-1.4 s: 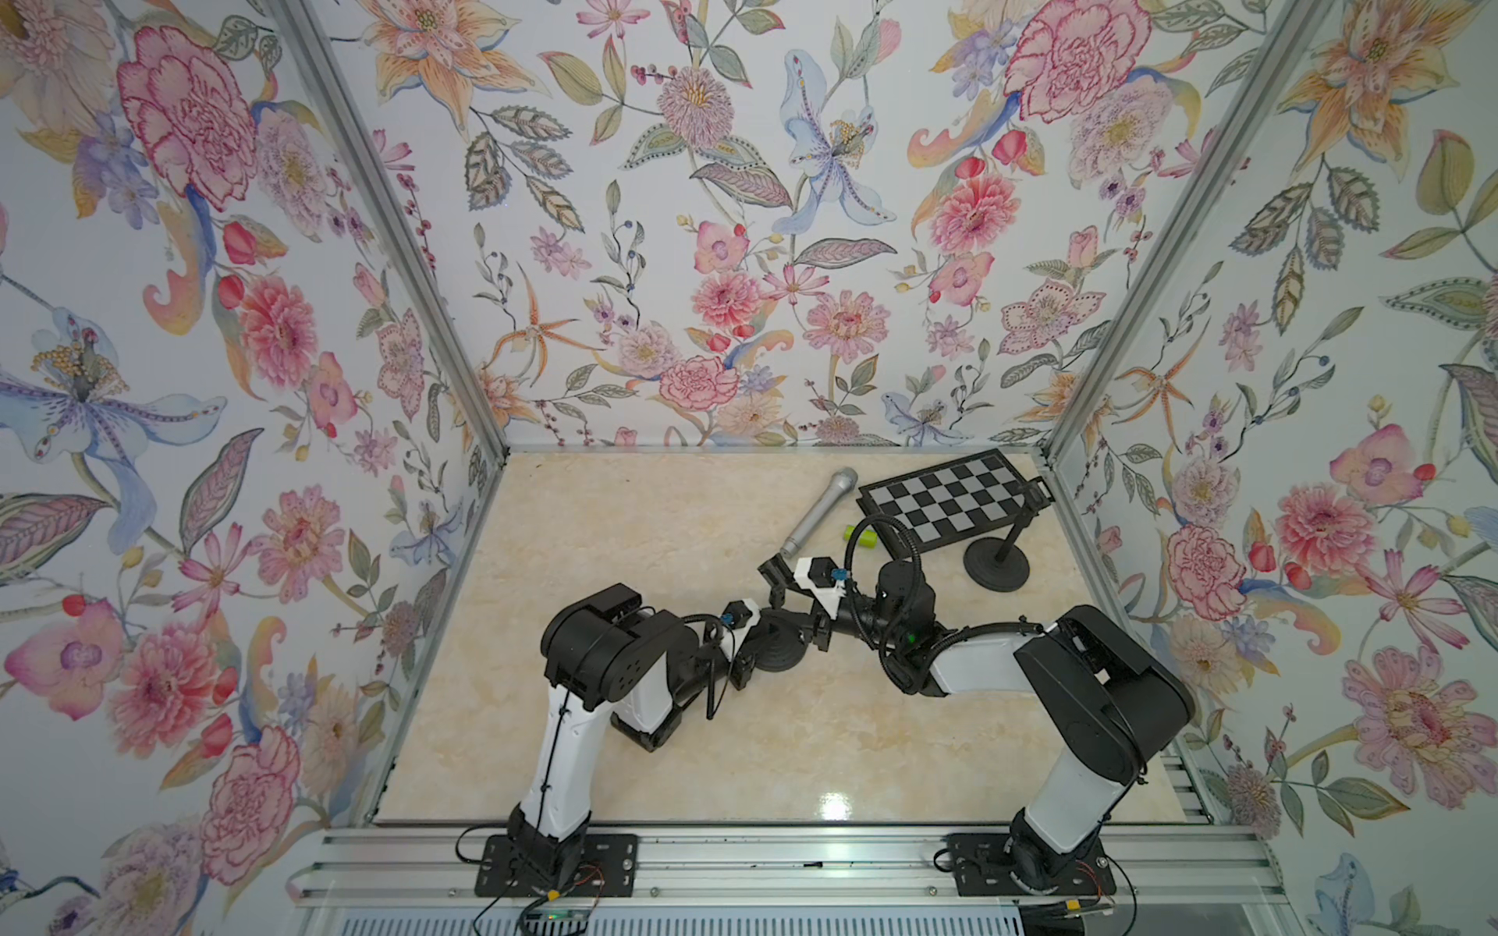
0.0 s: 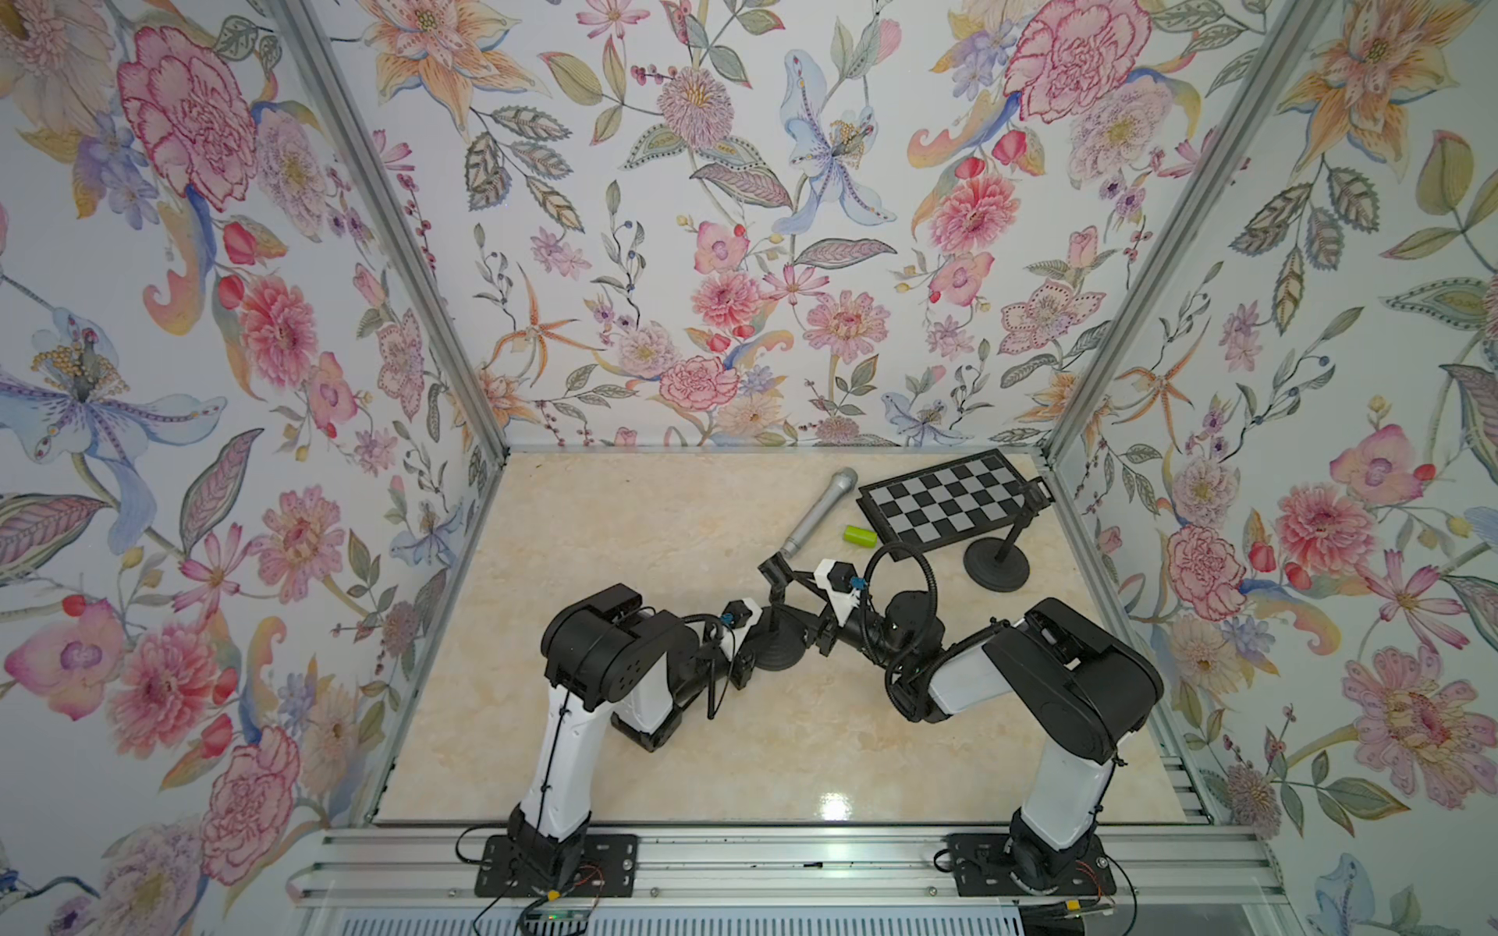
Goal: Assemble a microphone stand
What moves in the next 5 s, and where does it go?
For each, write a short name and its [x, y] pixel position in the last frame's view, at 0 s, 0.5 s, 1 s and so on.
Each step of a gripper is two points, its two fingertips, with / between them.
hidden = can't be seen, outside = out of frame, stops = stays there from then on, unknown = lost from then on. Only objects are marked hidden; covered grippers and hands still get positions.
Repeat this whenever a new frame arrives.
black round-base microphone stand: [777, 618] [777, 618] [777, 615] [777, 615] [777, 615] [777, 615] [815, 597] [885, 575] [930, 561] stops
robot's left gripper: [765, 625]/[775, 636] [765, 625]/[775, 636] [765, 622]/[775, 633] [765, 623]/[775, 634] [765, 623]/[774, 634] [764, 622]/[775, 634] [757, 640]/[775, 662] [758, 641]/[775, 663] [740, 640]/[762, 662] [721, 587]/[750, 607] [683, 551]/[739, 584]
robot's right gripper: [773, 604]/[792, 576] [759, 593]/[761, 578] [758, 583]/[765, 573] [768, 574]/[782, 573] [757, 623]/[797, 583] [763, 584]/[769, 576] [792, 569]/[802, 562] [916, 518]/[928, 515] [922, 519]/[950, 517] [932, 569]/[991, 561] [967, 612]/[1030, 615]

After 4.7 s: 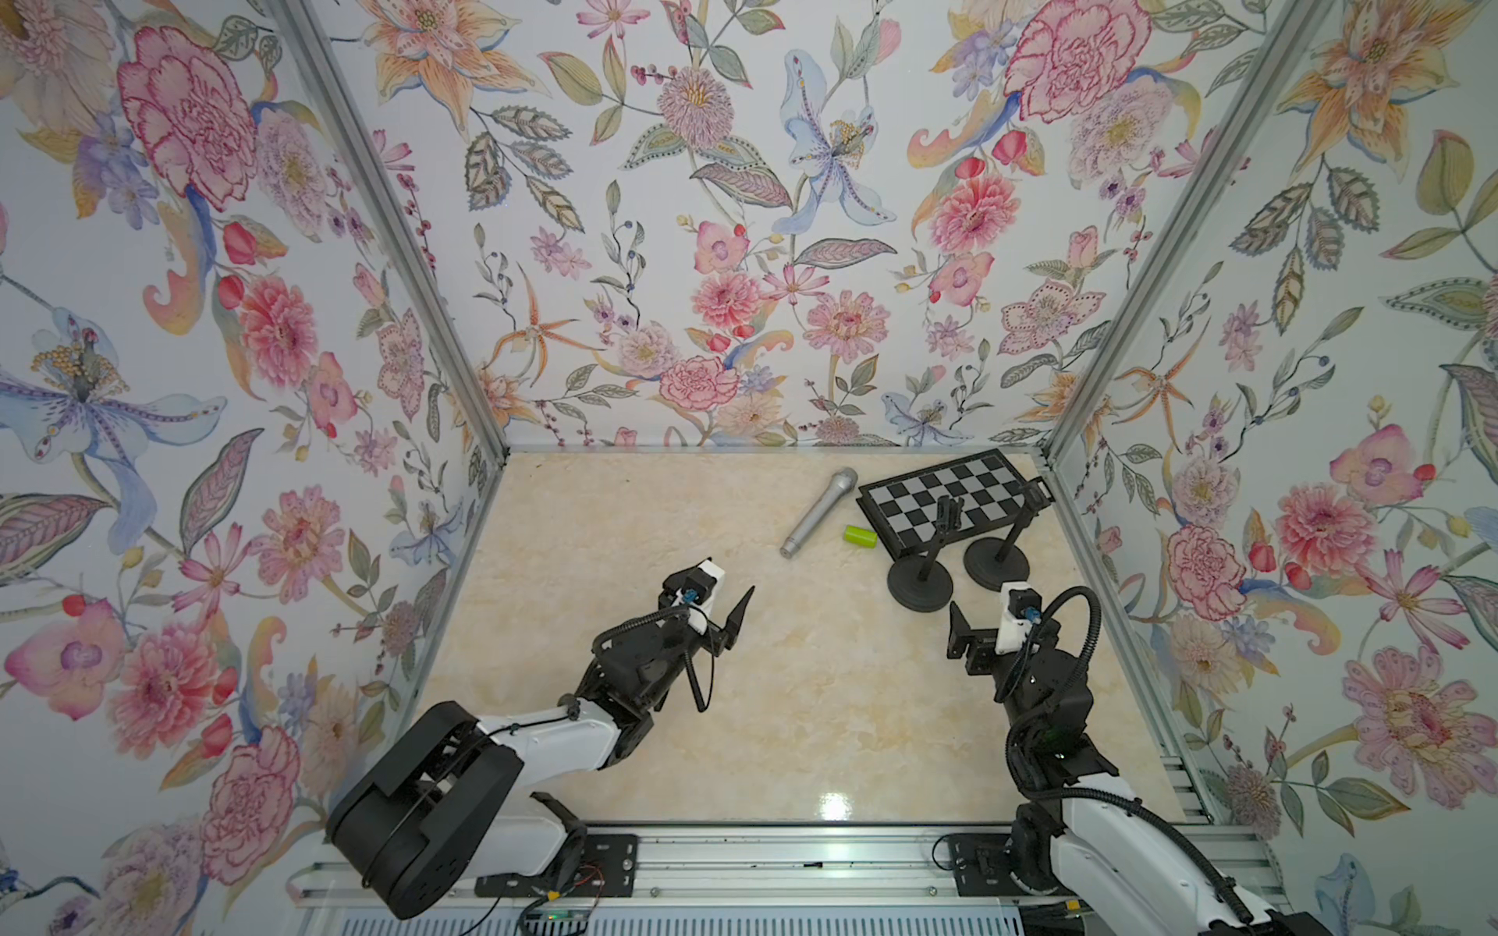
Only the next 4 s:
robot's left gripper: [714, 562]/[753, 588] [651, 546]/[709, 573] [567, 559]/[631, 568] [538, 595]/[601, 593] [533, 573]/[595, 572] stops

